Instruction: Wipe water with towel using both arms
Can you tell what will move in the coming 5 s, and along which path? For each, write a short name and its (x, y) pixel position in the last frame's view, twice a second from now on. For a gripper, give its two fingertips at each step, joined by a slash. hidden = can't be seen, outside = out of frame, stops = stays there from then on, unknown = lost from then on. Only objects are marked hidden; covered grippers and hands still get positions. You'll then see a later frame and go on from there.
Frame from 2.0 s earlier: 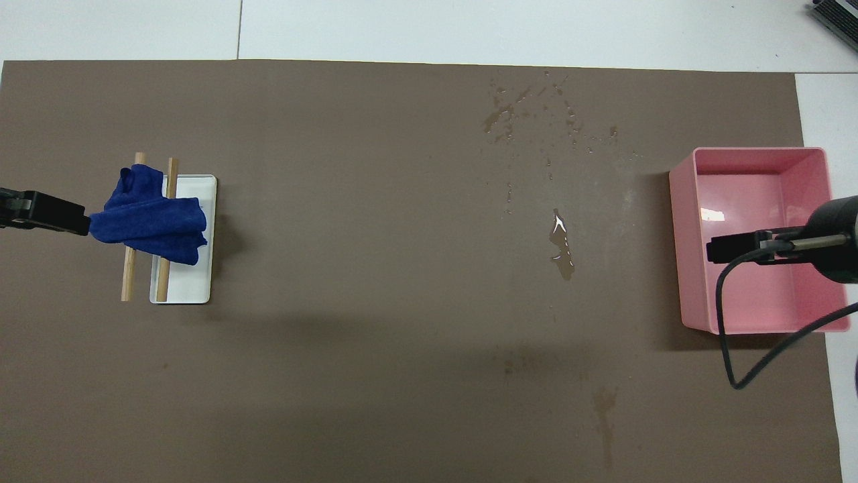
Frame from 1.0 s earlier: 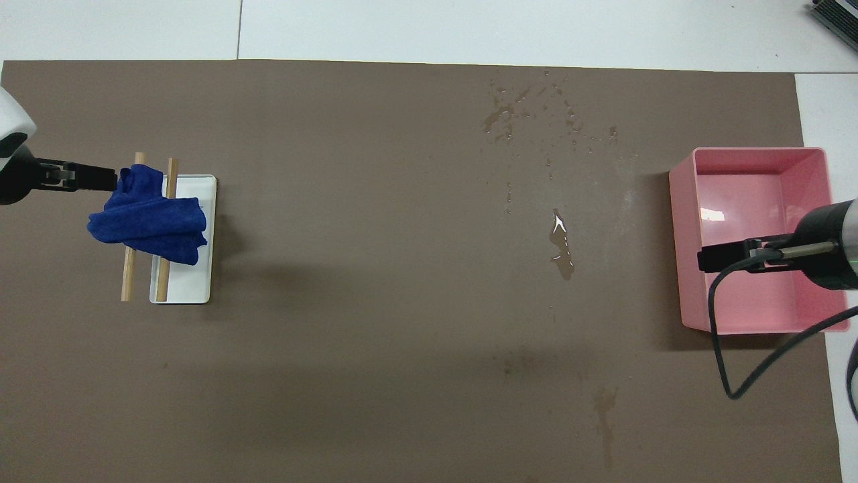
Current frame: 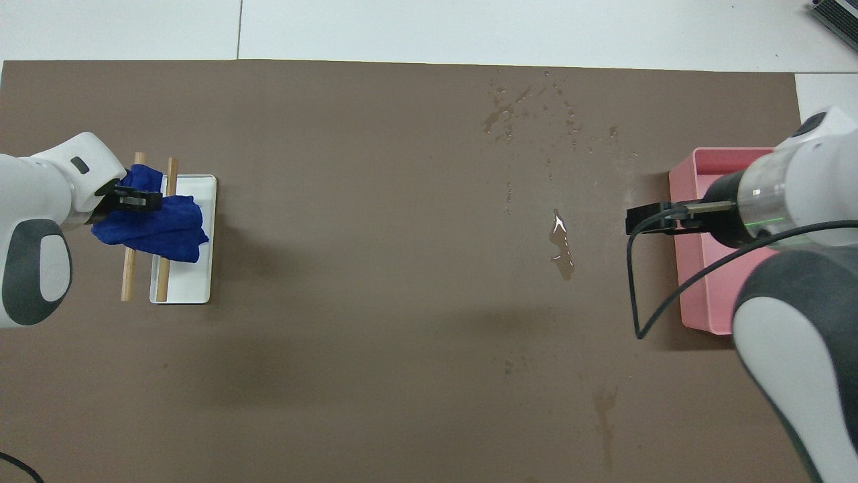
blue towel: (152, 219) (150, 216) (167, 213) (301, 200) (406, 203) (430, 203) (430, 205) (466, 208) (557, 211) (562, 249) (560, 263)
robot's left gripper: (151, 197)/(108, 193) (135, 196)/(120, 194) (140, 189)/(137, 191) (283, 176)/(282, 181) (393, 178)/(393, 183) (418, 189)/(418, 193) (421, 185)/(421, 189) (408, 154)/(412, 196) (321, 111)/(298, 172) (225, 159)/(163, 177) (138, 207)/(63, 199)
robot's right gripper: (696, 225)/(632, 226) (611, 235)/(555, 218) (571, 226)/(535, 180) (482, 216)/(474, 157) (438, 212)/(442, 153) (426, 206)/(429, 153) (422, 185)/(422, 176) (445, 184)/(445, 184) (556, 196)/(556, 196) (546, 268)/(546, 268) (549, 286)/(549, 286)

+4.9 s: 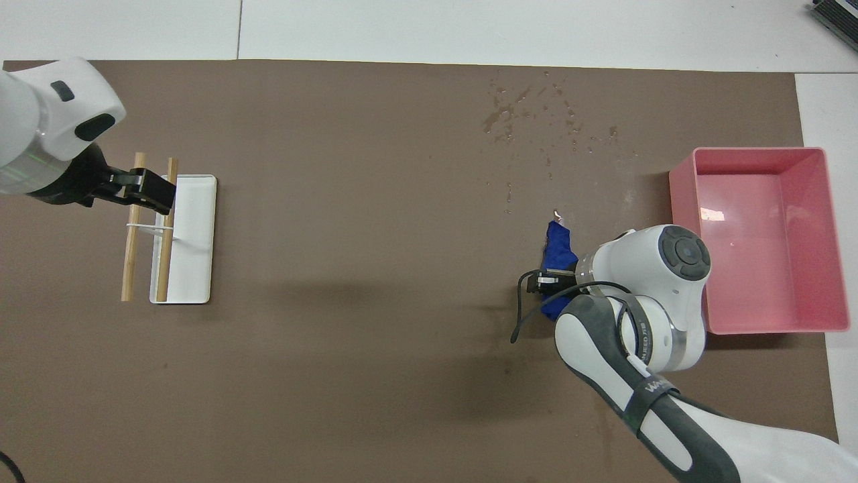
blue towel: (559, 270) (561, 240) (561, 206) (577, 170) (633, 161) (742, 162) (782, 199) (742, 222) (728, 231) stops
robot's left gripper: (162, 205)/(89, 198) (100, 223)/(21, 218) (119, 226)/(45, 221) (112, 227)/(37, 223) (105, 230)/(31, 225) (85, 239)/(6, 234) stops
robot's right gripper: (548, 293)/(548, 293) (550, 254)/(550, 254) (546, 206)/(546, 206) (560, 172)/(560, 172) (614, 158)/(614, 158) (735, 164)/(735, 164) (791, 193)/(770, 202) (804, 181)/(749, 208) (745, 191)/(679, 218) (748, 188)/(678, 214) (757, 184)/(687, 205)

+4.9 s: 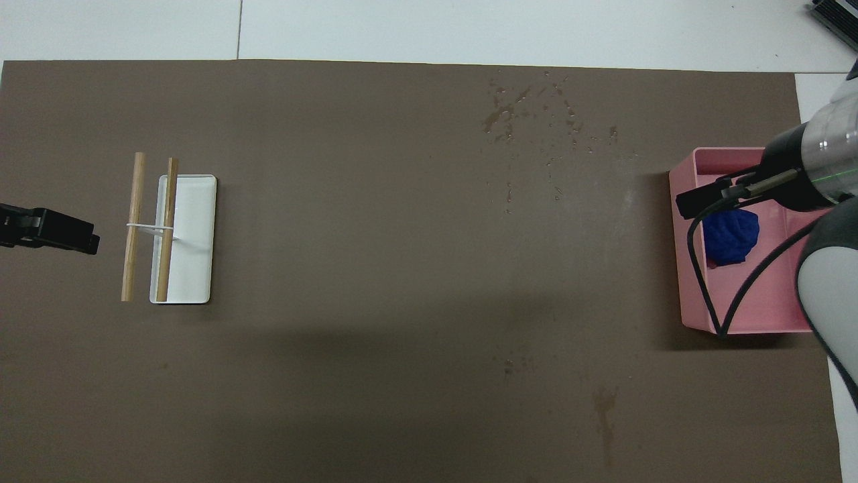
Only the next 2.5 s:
robot's right gripper: (756, 184)/(685, 206) (764, 185)/(693, 205) (775, 181)/(703, 200) (776, 184)/(705, 203) (822, 191)/(748, 203) outside/(785, 200)

